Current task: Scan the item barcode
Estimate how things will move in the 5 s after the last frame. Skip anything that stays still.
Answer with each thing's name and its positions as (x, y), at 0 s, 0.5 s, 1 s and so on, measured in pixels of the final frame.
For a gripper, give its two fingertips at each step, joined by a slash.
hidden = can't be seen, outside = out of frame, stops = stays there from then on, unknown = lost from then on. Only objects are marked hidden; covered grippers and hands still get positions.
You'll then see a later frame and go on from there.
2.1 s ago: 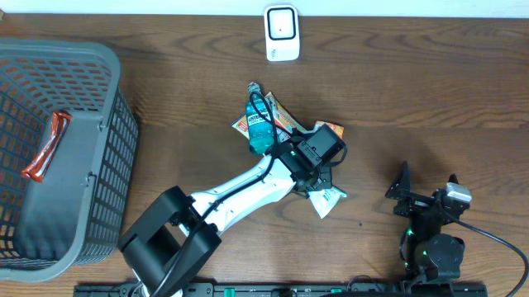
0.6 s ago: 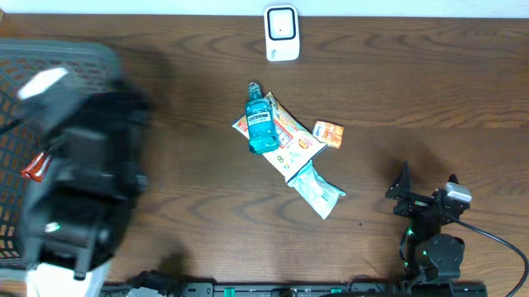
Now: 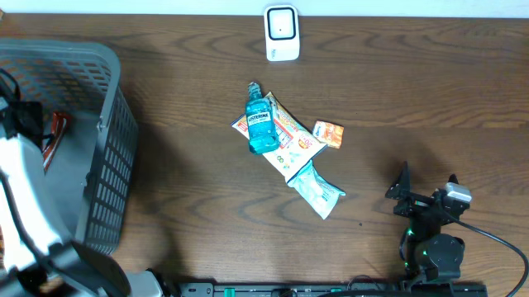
red snack bar: (48, 147) hidden (56, 145) (64, 148) (69, 149) (69, 149) (70, 150) (63, 147) (52, 141) (81, 113) (228, 90)
robot's left gripper: (25, 164)/(24, 120) (56, 161)/(46, 124) (55, 146)/(53, 140) (51, 145)/(51, 143) (19, 152)/(10, 110) (50, 165)/(41, 125) (67, 163)/(58, 126) (74, 161)/(74, 159) (50, 148)/(50, 147) (53, 100)/(53, 98) (251, 82)/(253, 81)

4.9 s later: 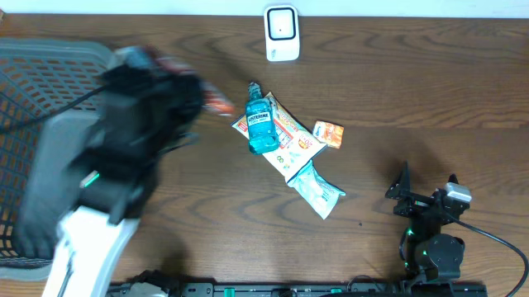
red snack bar: (193, 85) (325, 106) (336, 132) (359, 124) stops
robot's left gripper: (203, 80)/(204, 79) (335, 98)/(336, 98) (341, 125)/(354, 121) (287, 91)/(326, 86) (153, 12)/(216, 12) (85, 54)/(161, 55) (30, 164)/(110, 169) (46, 195)/(114, 201) (40, 250)/(108, 276) outside/(68, 292) outside
robot's right gripper: (406, 163)/(449, 175) (406, 163)/(449, 175) (406, 163)/(449, 175) (406, 163)/(449, 175) (406, 163)/(449, 175) (406, 163)/(449, 175) (396, 163)/(437, 172) (335, 201)/(356, 183) (326, 227)/(335, 204) (326, 224)/(335, 205) (330, 202)/(346, 198)

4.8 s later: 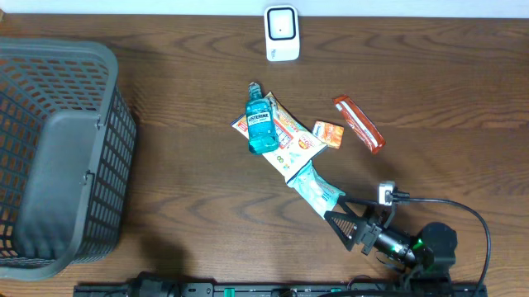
light teal wipes packet: (317, 190) (317, 190) (317, 190) (312, 189) (299, 193) (304, 199) (311, 204) (315, 207) hidden (309, 204) (309, 203)
robot's left gripper: outside outside/(6, 251) outside/(15, 240) stops
robot's right gripper: (327, 212)/(338, 201) (330, 184)/(354, 190) (321, 186)/(345, 210) (324, 197)/(324, 198) (310, 199)/(310, 199) (306, 216)/(306, 216) (321, 215)/(321, 215) (321, 187)/(339, 209) (286, 204)/(323, 191) (304, 213)/(320, 201) (311, 210)/(317, 206)

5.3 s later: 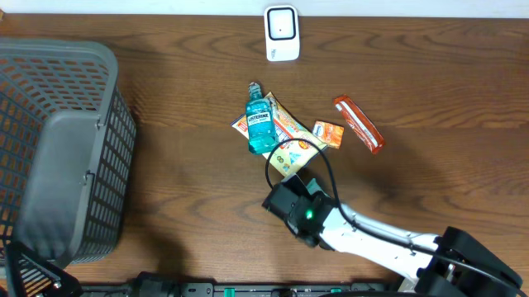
light teal wipes packet: (309, 202) (286, 213) (286, 213) (286, 213) (286, 213) (286, 213) (284, 212) (268, 217) (248, 220) (252, 233) (252, 230)
robot's right gripper: (311, 210)/(311, 210) (272, 199)/(273, 199) (246, 227)/(272, 207) (269, 207)/(293, 199) (274, 213)/(294, 207) (279, 215)/(288, 211) (286, 213)/(286, 212) (252, 219)/(252, 219) (242, 220)/(243, 220) (251, 234)/(252, 234) (251, 233)/(251, 234)

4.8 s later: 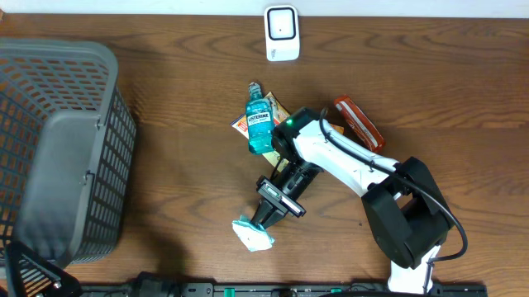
light teal wipes packet: (252, 233) (250, 223) (247, 184) (249, 167) (254, 173) (258, 179) (262, 182) (279, 148) (289, 112) (282, 59) (276, 44)
robot's left gripper: outside/(16, 240) outside/(16, 240) outside/(16, 240) outside/(16, 240) outside/(17, 239) (52, 203)/(84, 184) (115, 179)/(164, 182) (131, 195)/(178, 196) (138, 224)/(183, 222) stops
robot's right gripper: (251, 234)/(251, 234) (248, 222)/(249, 222) (242, 189)/(242, 189) (253, 171)/(253, 171) (256, 178)/(256, 177) (261, 184)/(261, 184) (263, 188)/(263, 188) (277, 152)/(277, 152) (289, 113)/(289, 113) (283, 53)/(283, 53) (278, 42)/(278, 42)

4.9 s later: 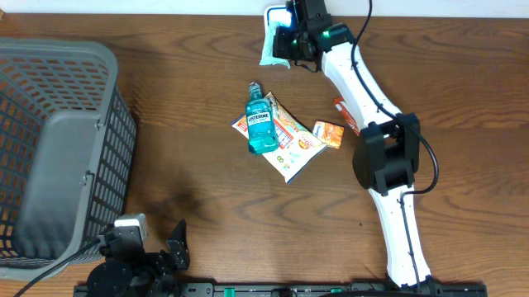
light teal wipes packet: (275, 45) (278, 40) (314, 54) (468, 103) hidden hidden hidden (526, 200) stops
robot's right gripper: (277, 44)/(277, 44) (278, 40)/(278, 40) (323, 55)/(323, 55) (488, 105)/(488, 105) outside outside (484, 89)/(507, 110) (355, 89)/(397, 90) (340, 105)/(371, 101) (349, 116)/(362, 114) (351, 119)/(351, 119)

